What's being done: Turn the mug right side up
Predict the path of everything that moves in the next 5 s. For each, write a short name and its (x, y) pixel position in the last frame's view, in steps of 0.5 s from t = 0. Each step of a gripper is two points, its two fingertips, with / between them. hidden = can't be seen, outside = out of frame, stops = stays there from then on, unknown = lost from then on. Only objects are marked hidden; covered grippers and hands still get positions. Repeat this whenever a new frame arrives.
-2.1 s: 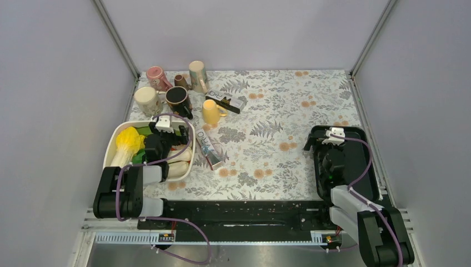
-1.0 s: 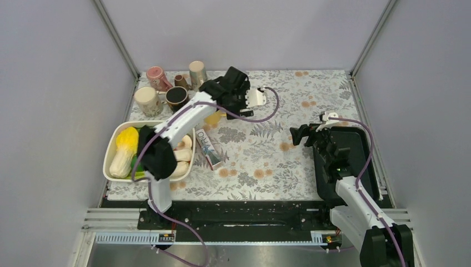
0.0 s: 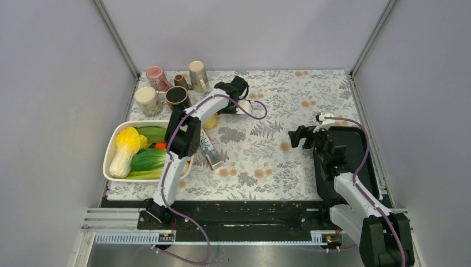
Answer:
yellow mug: (210, 119) (214, 121) (229, 119) (237, 122) (271, 110) (339, 133) (353, 138) (355, 138) (358, 135) stops
robot's left gripper: (217, 110)/(217, 111) (219, 108)/(219, 109) (231, 105)/(232, 106) (238, 109)/(239, 109) (214, 88)/(231, 100) (192, 108)/(209, 118) (190, 109)/(207, 120) (191, 102)/(205, 116) (189, 98)/(187, 112) (192, 106)/(189, 113) (194, 100)/(194, 102)
robot's right gripper: (289, 131)/(307, 128) (286, 130)/(303, 126) (250, 127)/(260, 126) (239, 119)/(242, 119) (267, 112)/(268, 112) (331, 129)/(332, 129) (346, 135)/(347, 136) (339, 129)/(358, 136) (340, 113)/(361, 120) (330, 112)/(351, 118) (323, 110)/(344, 114)

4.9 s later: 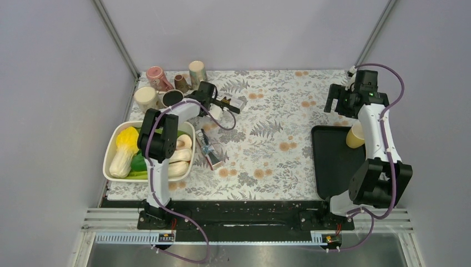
black mug with red interior: (176, 103) (204, 103) (227, 105) (244, 110) (307, 128) (331, 137) stops
robot's left gripper: (192, 102)/(191, 104) (208, 86)/(210, 89) (228, 86)/(230, 89) (227, 79)/(238, 91) (201, 72)/(219, 86) (193, 80)/(210, 96) (191, 85)/(202, 103) (205, 75)/(201, 92) (210, 84)/(203, 94) (208, 83)/(205, 86) (208, 80)/(206, 83)
robot's right gripper: (325, 110)/(346, 115) (276, 114)/(293, 112) (238, 112)/(249, 108) (236, 109)/(237, 108) (306, 128)/(307, 128) (322, 135)/(323, 135) (315, 132)/(329, 134) (311, 124)/(332, 126) (309, 122)/(330, 125) (308, 120)/(328, 123) (307, 119)/(328, 121)

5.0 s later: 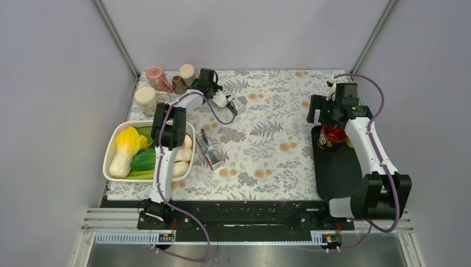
tall beige and teal mug: (191, 77) (195, 83) (202, 88) (209, 101) (215, 110) (221, 111) (275, 129) (330, 148) (361, 154) (362, 160) (362, 159)
robot's left gripper: (208, 80)/(207, 82) (212, 75)/(212, 78) (210, 75)/(212, 78) (213, 85)/(215, 87) (218, 92)/(220, 94) (220, 89)/(226, 94) (202, 81)/(217, 95) (195, 95)/(209, 109) (192, 93)/(207, 107) stops
robot's right gripper: (307, 119)/(328, 121) (305, 119)/(325, 121) (283, 123)/(301, 122) (247, 119)/(261, 117) (223, 107)/(233, 109) (223, 107)/(223, 108) (267, 131)/(269, 131) (327, 143)/(330, 143) (359, 145)/(361, 147) (357, 153)/(359, 154) (355, 145)/(362, 150)

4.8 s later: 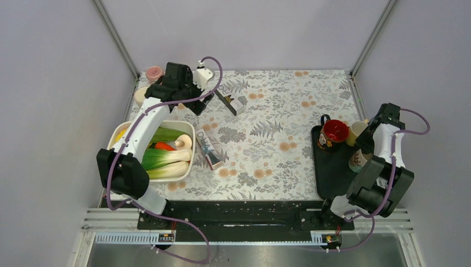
small brown mug: hidden hidden hidden (179, 83) (177, 82) (177, 83) (177, 84) hidden (224, 75) (233, 85) hidden
robot's left gripper: (190, 93)/(205, 108) (188, 85)/(202, 101) (187, 75)/(184, 93) (193, 75)/(187, 88) (189, 81)/(185, 90) (185, 86)/(185, 87) (198, 83)/(198, 84) (203, 69)/(203, 70) (230, 64)/(230, 64) (242, 73)/(243, 74) (226, 73)/(239, 91)
robot's right gripper: (357, 150)/(359, 151) (353, 136)/(370, 149) (343, 122)/(365, 133) (340, 123)/(363, 132) (339, 123)/(361, 133) (339, 123)/(361, 133) (335, 122)/(357, 131) (286, 124)/(305, 121) (248, 102)/(260, 97) (235, 94)/(239, 91) (253, 108)/(254, 108)

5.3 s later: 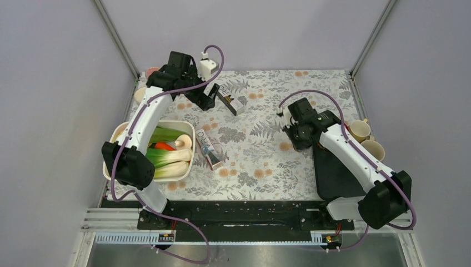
cream floral mug: (149, 101) (149, 101) (149, 101) (149, 101) (149, 101) (149, 101) (154, 102) (167, 101) (192, 101) (211, 106) (215, 109)
robot's left gripper: (200, 93)/(215, 106) (192, 93)/(207, 107) (191, 93)/(205, 107) (186, 90)/(200, 106) (166, 70)/(171, 86) (163, 88)/(164, 98) (161, 94)/(161, 96) (175, 88)/(176, 91) (191, 79)/(193, 81) (224, 90)/(226, 93) (217, 91)/(218, 93)
robot's right gripper: (296, 148)/(297, 147) (321, 163)/(322, 162) (319, 164)/(320, 163) (318, 164)/(328, 159) (312, 156)/(332, 145) (309, 155)/(327, 143) (309, 155)/(327, 143) (291, 139)/(310, 130) (251, 129)/(265, 122) (241, 118)/(256, 111) (289, 123)/(305, 121)

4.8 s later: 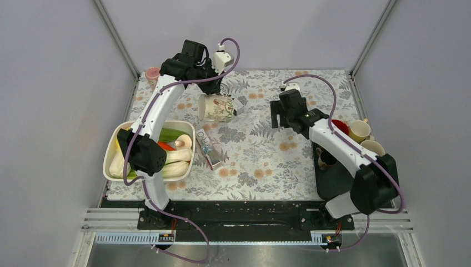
yellow mug: (358, 133) (358, 133) (358, 133) (358, 133) (352, 124) (341, 110) (338, 107) stops
black mug with red interior: (333, 135) (333, 135) (333, 135) (333, 135) (328, 127) (319, 113) (316, 109) stops
tall beige and teal mug: (366, 157) (366, 157) (366, 157) (366, 157) (360, 147) (349, 131) (348, 127) stops
small brown mug: (326, 161) (326, 161) (326, 161) (326, 161) (321, 152) (313, 137) (312, 135) (311, 135) (311, 135) hidden hidden
black tray: (345, 163) (345, 163) (345, 163) (345, 163) (339, 154) (329, 139) (328, 136) stops
robot's left gripper: (218, 89)/(220, 91) (215, 92)/(217, 94) (215, 92)/(217, 94) (214, 92)/(216, 94) (211, 91)/(213, 93) (210, 91)/(212, 93) (210, 91)/(212, 93) (213, 91)/(215, 93) (223, 84)/(225, 87) (223, 83)/(227, 89) (197, 87)/(209, 100)
robot's right gripper: (276, 121)/(295, 118) (303, 129)/(317, 128) (304, 135)/(315, 135) (310, 135)/(313, 135) (308, 129)/(310, 129) (298, 114)/(300, 114) (287, 111)/(298, 109) (266, 91)/(285, 85) (229, 114)/(240, 106) (229, 114)/(230, 113) (281, 153)/(282, 151)

